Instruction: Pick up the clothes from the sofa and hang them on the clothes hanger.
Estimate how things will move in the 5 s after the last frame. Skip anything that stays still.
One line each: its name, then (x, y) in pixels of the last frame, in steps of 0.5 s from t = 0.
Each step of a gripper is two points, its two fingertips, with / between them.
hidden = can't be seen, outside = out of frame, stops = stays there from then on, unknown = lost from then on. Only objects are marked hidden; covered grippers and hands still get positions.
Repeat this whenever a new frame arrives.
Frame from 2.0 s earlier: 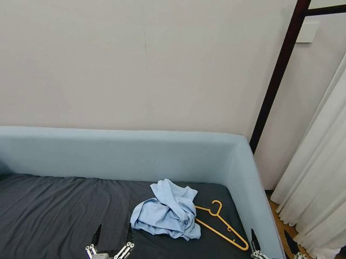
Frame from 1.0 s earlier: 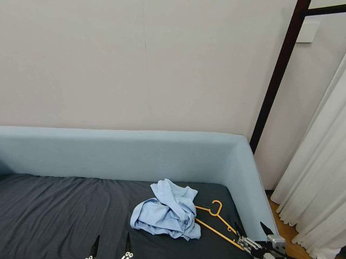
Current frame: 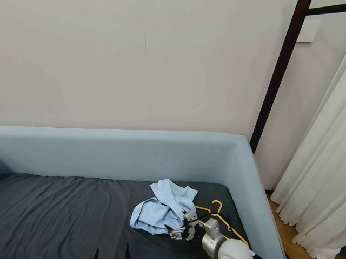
light blue shirt: (167, 212) (167, 212) (167, 211) (167, 211) (167, 210) (165, 208) (151, 190) (129, 195) (137, 213) (151, 228) (159, 228)
robot's left gripper: (99, 250)/(126, 245) outside/(122, 253) outside/(118, 253) outside/(116, 252) outside/(117, 252) (91, 257)/(117, 249) (88, 253)/(115, 244) (82, 257)/(109, 246) outside/(106, 254) outside/(113, 253) outside/(116, 250)
robot's right gripper: (185, 210)/(169, 221) (166, 218)/(152, 232) (168, 218)/(156, 228) (163, 221)/(159, 225) (162, 217)/(162, 217) (158, 181)/(158, 181) (149, 130)/(149, 130) (120, 126)/(120, 126) (121, 141)/(121, 141) (177, 212)/(177, 212) (196, 192)/(196, 192)

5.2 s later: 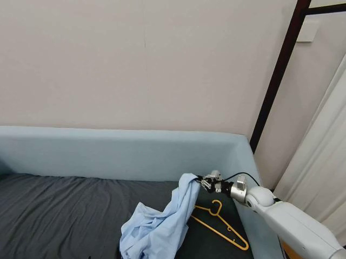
light blue shirt: (161, 224) (161, 226) (162, 227) (163, 228) (163, 228) (163, 228) (163, 228) (163, 228) (165, 228) (167, 229) (169, 230)
robot's left gripper: (91, 258)/(117, 249) outside/(118, 250) (89, 256)/(116, 248) (69, 250)/(98, 245) (63, 251)/(93, 247) (65, 252)/(95, 248) (65, 254)/(95, 249) (48, 244)/(80, 236) (49, 243)/(81, 236) (54, 210)/(81, 208) (89, 173)/(106, 187)
robot's right gripper: (193, 177)/(193, 178) (201, 190)/(199, 193) (205, 187)/(198, 197) (207, 192)/(192, 198) (179, 199)/(163, 204) (162, 212)/(149, 224) (159, 208)/(149, 219) (158, 212)/(155, 217) (158, 214)/(158, 214) (174, 232)/(174, 232) (180, 235)/(180, 235)

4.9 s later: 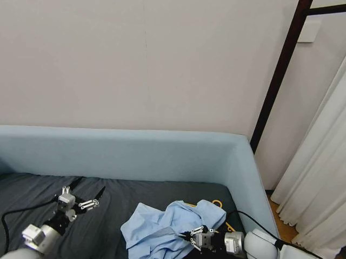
light blue shirt: (169, 230) (169, 230) (169, 230) (170, 231) (171, 232) (173, 233) (175, 234) (176, 235) (179, 228) (190, 211) (190, 184)
robot's left gripper: (83, 177)/(104, 187) (100, 186)/(110, 206) (152, 179)/(156, 198) (183, 189)/(182, 207) (189, 194)/(187, 212) (192, 195)/(191, 212) (199, 205)/(199, 217) (203, 208)/(202, 210) (198, 195)/(198, 195) (194, 158)/(194, 158) (173, 126)/(173, 126)
robot's right gripper: (181, 235)/(181, 235) (168, 239)/(168, 239) (178, 230)/(178, 230) (185, 233)/(185, 233) (188, 238)/(188, 238) (187, 241)/(187, 242) (188, 242)/(188, 242) (191, 241)/(191, 241) (195, 229)/(195, 229) (214, 190)/(214, 190) (222, 150)/(222, 150)

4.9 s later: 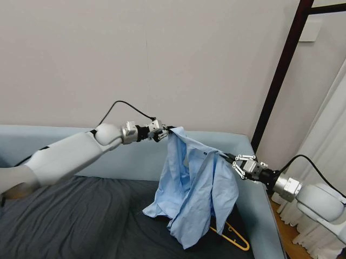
light blue shirt: (194, 188) (176, 169) (165, 170) (166, 189) (154, 208) (153, 219) (152, 222) (152, 222) (152, 224) stops
robot's left gripper: (178, 129)/(178, 129) (140, 119)/(140, 119) (122, 132)/(122, 132) (117, 139)/(118, 139) (115, 170)/(115, 170) (128, 182)/(128, 182) (129, 181)/(129, 181) (126, 175)/(126, 175) (129, 182)/(129, 182) (131, 187)/(131, 187) (134, 184)/(134, 184)
robot's right gripper: (222, 155)/(222, 155) (200, 125)/(200, 125) (202, 115)/(202, 115) (209, 131)/(209, 131) (179, 155)/(179, 155) (172, 170)/(172, 171) (177, 188)/(177, 191) (200, 194)/(199, 210) (216, 192)/(203, 204) (225, 207)/(212, 217) (226, 215)/(216, 221)

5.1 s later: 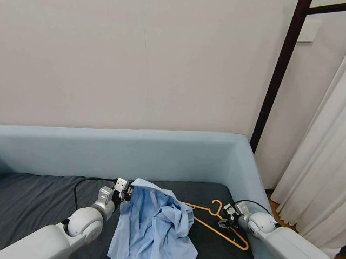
light blue shirt: (153, 224) (153, 225) (153, 226) (153, 225) (152, 224) (153, 224) (154, 223) (157, 223) (160, 222) (163, 220) (166, 220)
orange clothes hanger: (213, 222) (213, 223) (218, 214) (219, 192) (202, 199) (196, 202) (190, 204) (185, 201) (180, 197) (179, 195) (180, 193)
robot's left gripper: (134, 183)/(134, 183) (135, 184)/(135, 184) (133, 186)/(134, 186) (131, 186)/(131, 186) (131, 182)/(131, 182) (135, 183)/(135, 183) (143, 180)/(143, 180) (152, 182)/(152, 182) (167, 177)/(167, 177) (180, 180)/(180, 180) (186, 186)/(186, 186)
robot's right gripper: (226, 215)/(217, 221) (222, 220)/(219, 221) (230, 211)/(229, 211) (233, 187)/(232, 187) (218, 195)/(218, 196) (205, 206)/(205, 207) (207, 203)/(206, 203) (206, 198)/(205, 199) (198, 194)/(197, 194) (201, 189)/(200, 190) (203, 188)/(202, 189)

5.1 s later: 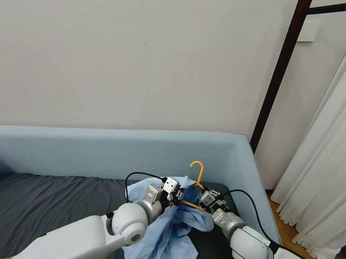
light blue shirt: (167, 220) (167, 217) (166, 217) (166, 216) (168, 216) (167, 217) (165, 216) (164, 217) (163, 217) (160, 217) (158, 217)
orange clothes hanger: (181, 193) (181, 189) (182, 188) (183, 187) (188, 186) (185, 187) (181, 186) (181, 184) (179, 183) (173, 182) (169, 182)
robot's left gripper: (184, 187)/(184, 187) (170, 192)/(176, 198) (157, 170)/(170, 185) (165, 152)/(172, 170) (172, 159)/(173, 176) (176, 166)/(175, 183) (184, 176)/(183, 186) (179, 183)/(179, 184) (177, 184)/(177, 185) (165, 182)/(165, 183) (163, 182)/(163, 182)
robot's right gripper: (203, 187)/(202, 188) (203, 183)/(202, 184) (205, 183)/(204, 183) (204, 181)/(203, 182) (208, 182)/(207, 182) (205, 181)/(205, 182) (203, 180)/(202, 181) (202, 176)/(202, 177) (200, 178)/(199, 179) (205, 179)/(195, 189) (217, 200)/(199, 214)

